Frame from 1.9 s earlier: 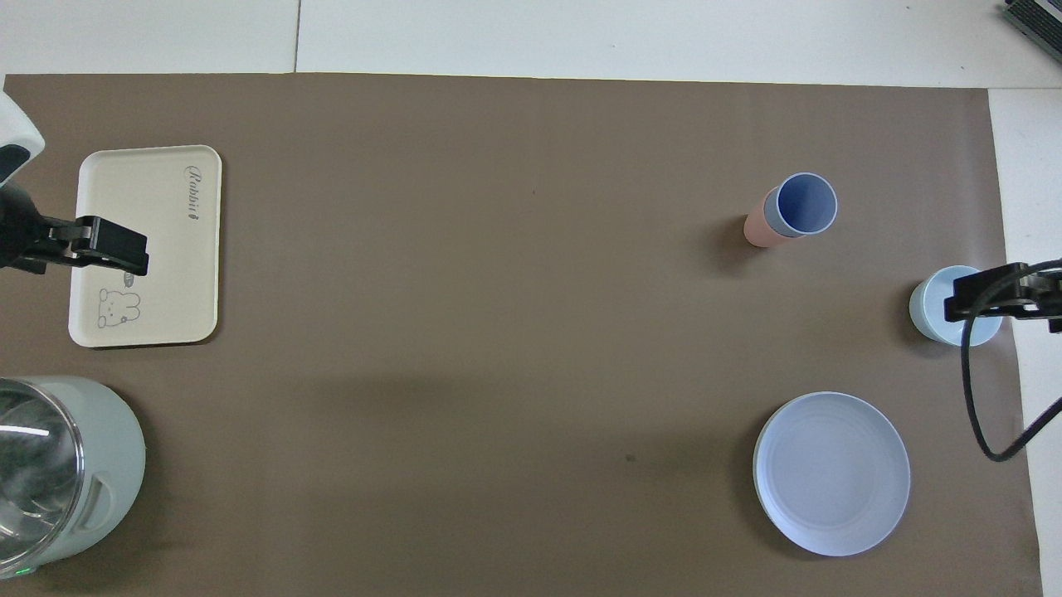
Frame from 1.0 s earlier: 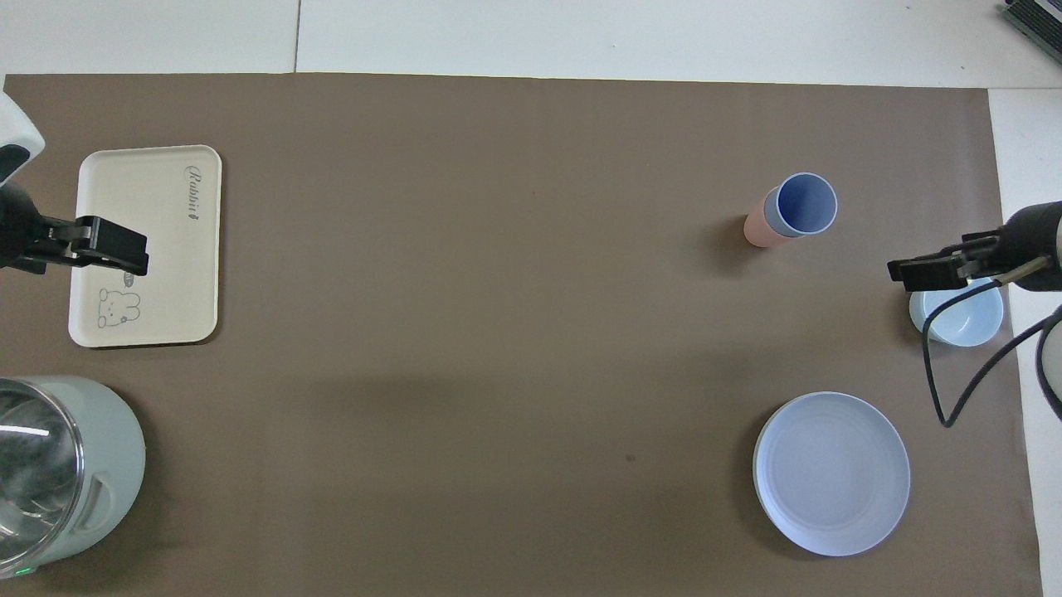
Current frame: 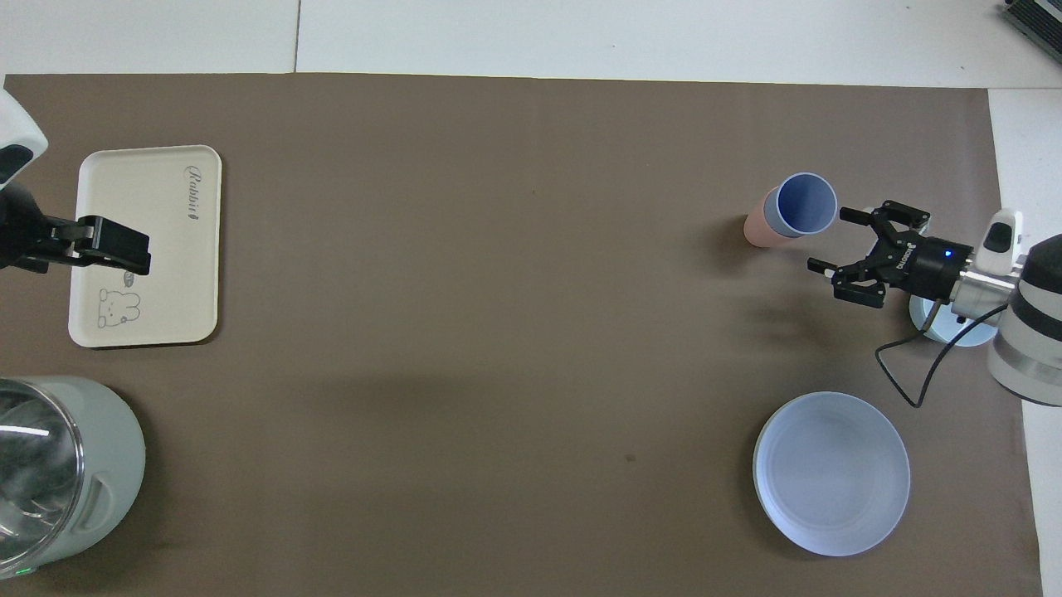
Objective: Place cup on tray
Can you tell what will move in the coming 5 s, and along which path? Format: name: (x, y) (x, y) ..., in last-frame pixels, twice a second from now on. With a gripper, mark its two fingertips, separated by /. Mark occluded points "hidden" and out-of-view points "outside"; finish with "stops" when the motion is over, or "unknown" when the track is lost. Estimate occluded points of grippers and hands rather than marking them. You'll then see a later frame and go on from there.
blue cup: (793, 211) (793, 211) (791, 210) (788, 201) (788, 183) (752, 192) (681, 225) (665, 238) (662, 242) (604, 216) (536, 186)
pink cup: (778, 219) (778, 219) (776, 218) (774, 212) (780, 201) (755, 213) (700, 245) (689, 252) stops
robot's left gripper: (140, 261)/(44, 260) (142, 259)/(51, 263) (144, 265)/(54, 270) (153, 266)/(62, 269) (245, 243)/(173, 255) (432, 172)/(379, 214) (611, 188)/(561, 223) (641, 219)/(590, 245) (631, 242)/(612, 251) (626, 250)/(621, 253) (522, 197)/(518, 200)
robot's right gripper: (837, 211)/(807, 258) (815, 208)/(784, 253) (793, 200)/(761, 243) (791, 192)/(762, 229) (798, 179)/(769, 225) (778, 195)/(744, 246) (697, 228)/(666, 285) stops

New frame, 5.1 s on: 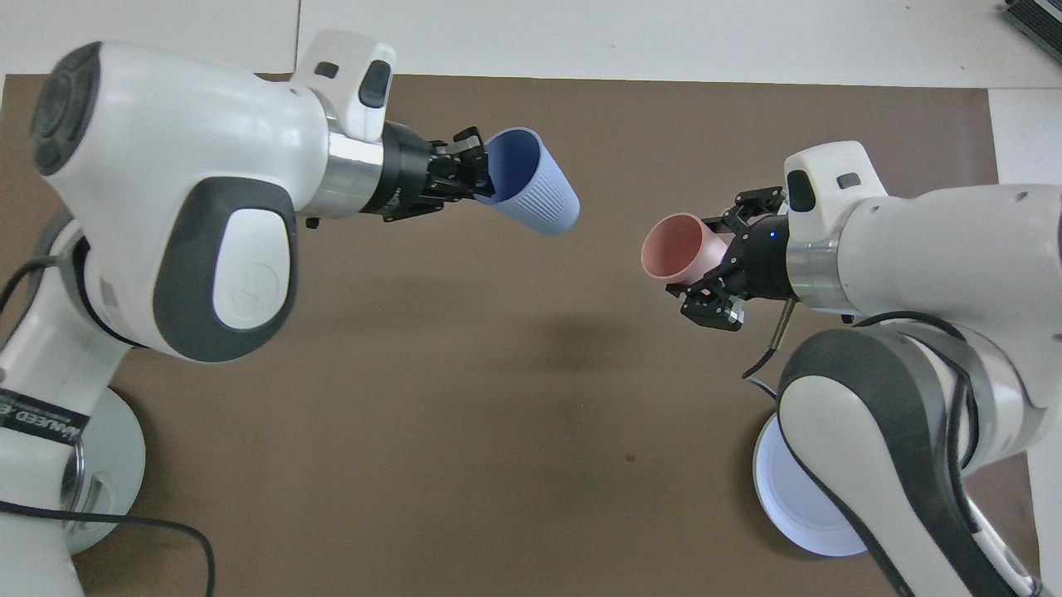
blue cup: (528, 182) (317, 133) (119, 160) (66, 196) (92, 211) (107, 218) stops
pink cup: (687, 252) (765, 196) (780, 186) (790, 200) (783, 217) (780, 232) stops
robot's left gripper: (493, 185)/(489, 188) (272, 135)/(269, 138) (75, 158)/(72, 159) (20, 196)/(16, 197) (54, 211)/(50, 212) (62, 206)/(42, 213) (81, 181)/(19, 196) (143, 180)/(65, 174) (154, 208)/(60, 198) (139, 253)/(46, 245) (143, 255)/(55, 251)
robot's right gripper: (704, 229)/(675, 287) (787, 177)/(749, 227) (795, 168)/(761, 205) (801, 184)/(773, 219) (793, 203)/(766, 238) (795, 206)/(764, 248) (837, 197)/(805, 242) (901, 211)/(863, 258) (910, 230)/(854, 270) (891, 261)/(815, 285) (1056, 297)/(959, 299)

